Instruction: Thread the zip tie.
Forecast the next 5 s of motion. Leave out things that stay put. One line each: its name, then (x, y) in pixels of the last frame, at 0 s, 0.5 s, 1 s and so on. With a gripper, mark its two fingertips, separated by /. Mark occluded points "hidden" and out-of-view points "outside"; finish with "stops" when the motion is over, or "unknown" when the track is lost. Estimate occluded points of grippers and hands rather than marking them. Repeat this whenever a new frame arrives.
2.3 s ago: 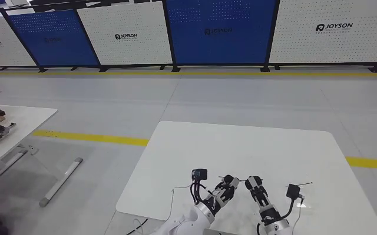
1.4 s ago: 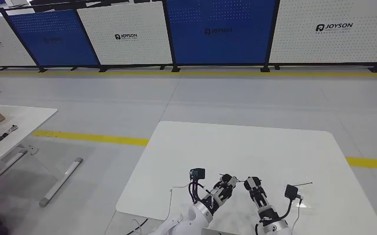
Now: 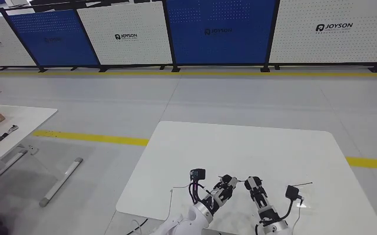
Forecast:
black zip tie: (238, 180) (236, 179) (234, 175) (230, 169) (227, 167) (223, 165) (223, 165) (223, 165) (227, 170) (234, 177) (236, 177)
robot's left gripper: (234, 177)/(237, 177) (235, 176)/(235, 176) (229, 169)/(229, 169) (226, 166)/(226, 166) (219, 161)/(219, 161) (220, 162)/(220, 162) (220, 162)/(220, 162) (220, 163)/(220, 162) (225, 167)/(225, 167) (232, 174)/(232, 174) (233, 173)/(233, 173)
robot's right gripper: (248, 176)/(248, 176) (248, 176)/(248, 176) (246, 177)/(250, 182) (250, 178)/(256, 184) (244, 181)/(262, 183) (240, 182)/(260, 182) (241, 186)/(263, 183) (241, 186)/(264, 184) (238, 185)/(265, 184) (234, 186)/(262, 183) (233, 185)/(259, 183)

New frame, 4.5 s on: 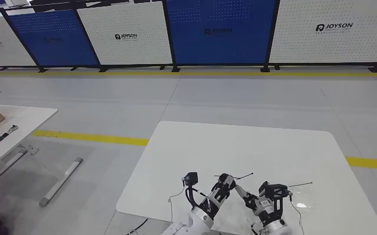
robot's left gripper: (232, 174)/(232, 174) (233, 173)/(233, 173) (235, 175)/(235, 175) (237, 177)/(237, 177) (239, 178)/(239, 178) (239, 178)/(239, 178) (239, 177)/(240, 177) (238, 176)/(239, 176) (237, 175)/(238, 175) stops
robot's right gripper: (234, 186)/(262, 183) (233, 185)/(259, 183) (235, 183)/(247, 181) (235, 183)/(246, 181) (240, 181)/(242, 181) stops

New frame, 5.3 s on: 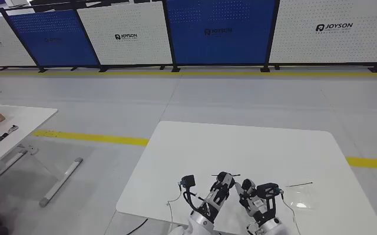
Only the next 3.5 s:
black zip tie: (227, 176) (226, 174) (224, 172) (207, 164) (203, 163) (199, 162) (190, 159) (190, 159)
robot's left gripper: (230, 172)/(231, 172) (229, 170)/(229, 170) (229, 170)/(229, 170) (209, 159)/(209, 159) (205, 159)/(205, 159) (201, 157)/(201, 157) (192, 155)/(192, 155) (192, 155)/(192, 155)
robot's right gripper: (235, 183)/(243, 181) (230, 189)/(256, 182) (230, 189)/(256, 183) (243, 187)/(265, 182) (259, 183)/(275, 182) (289, 176)/(293, 180) (318, 170)/(312, 180) (318, 170)/(312, 180)

